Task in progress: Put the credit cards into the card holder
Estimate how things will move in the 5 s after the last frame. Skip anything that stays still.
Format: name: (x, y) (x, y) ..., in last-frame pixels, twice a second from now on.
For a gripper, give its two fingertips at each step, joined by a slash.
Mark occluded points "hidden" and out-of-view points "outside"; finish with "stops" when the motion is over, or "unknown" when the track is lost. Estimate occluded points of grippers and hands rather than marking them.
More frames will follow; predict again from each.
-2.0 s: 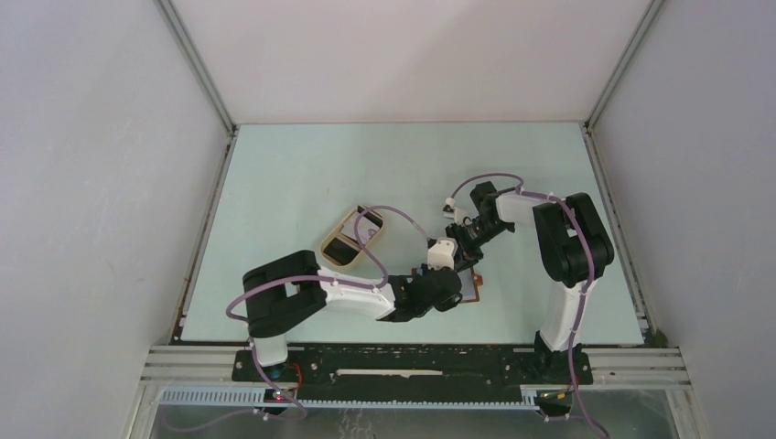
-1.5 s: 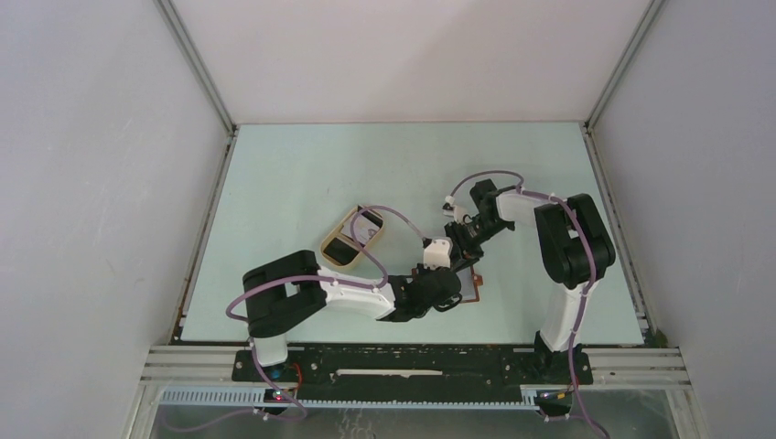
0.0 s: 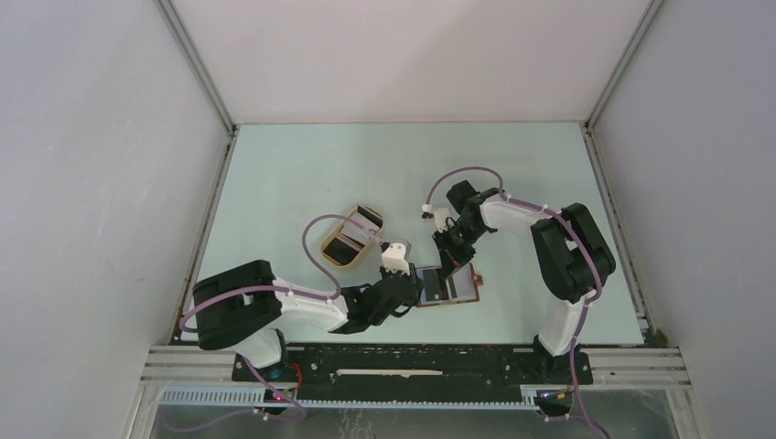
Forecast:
robot's left gripper: (418, 280)/(423, 281) (420, 282)/(425, 283) (412, 283)/(420, 285) (409, 281)/(416, 283) (410, 281)/(416, 283) (412, 280)/(418, 282) (412, 281)/(418, 282) (413, 281)/(418, 282) (409, 274)/(414, 276) (379, 252)/(405, 263) (402, 280)/(409, 282)
robot's right gripper: (444, 277)/(444, 277) (441, 279)/(441, 279) (439, 275)/(440, 274) (433, 281)/(441, 272) (431, 280)/(442, 277) (430, 276)/(444, 275) (429, 276)/(444, 276) (428, 279)/(441, 278) (437, 253)/(443, 245) (441, 262)/(442, 240) (445, 280)/(445, 280)

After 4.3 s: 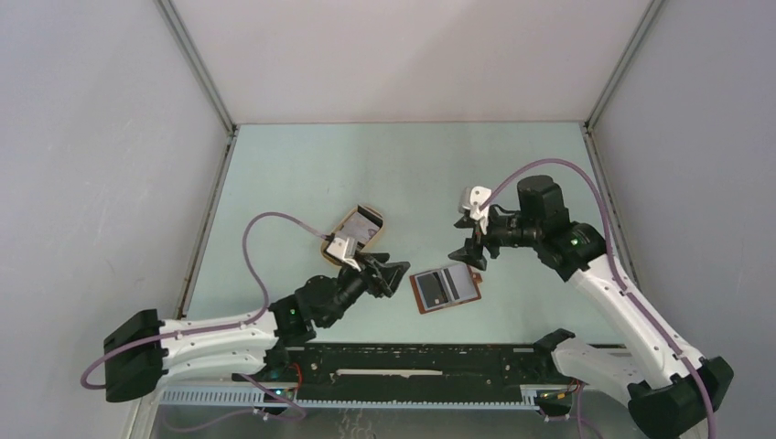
robot's left gripper: (389, 254)/(408, 262) (393, 272)/(406, 276) (409, 289)/(414, 289) (416, 290)/(422, 290) stops
robot's right gripper: (448, 255)/(453, 227) (444, 276)/(444, 276) (442, 283)/(442, 283) stops

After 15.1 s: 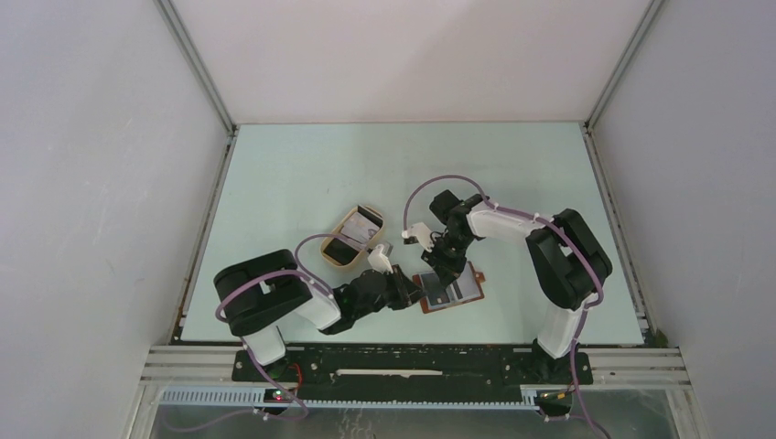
robot's right gripper: (443, 286)/(444, 285) (443, 286)/(444, 273) (445, 315)/(438, 282) (437, 307)/(430, 274) stops

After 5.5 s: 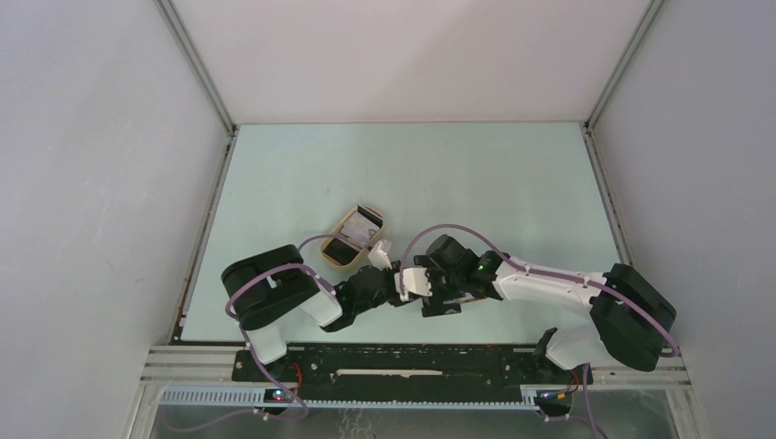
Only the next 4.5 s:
robot's left gripper: (428, 288)/(431, 287) (429, 287)/(433, 286) (428, 286)/(432, 284) (428, 283)/(432, 281) (428, 282)/(432, 281) (427, 279)/(431, 277) (434, 276)/(438, 275) (431, 272)/(437, 271) (426, 274)/(433, 273) (430, 278)/(436, 277)
robot's right gripper: (438, 305)/(432, 272) (436, 302)/(431, 271) (436, 298)/(432, 269) (436, 297)/(433, 269) (437, 292)/(434, 268) stops

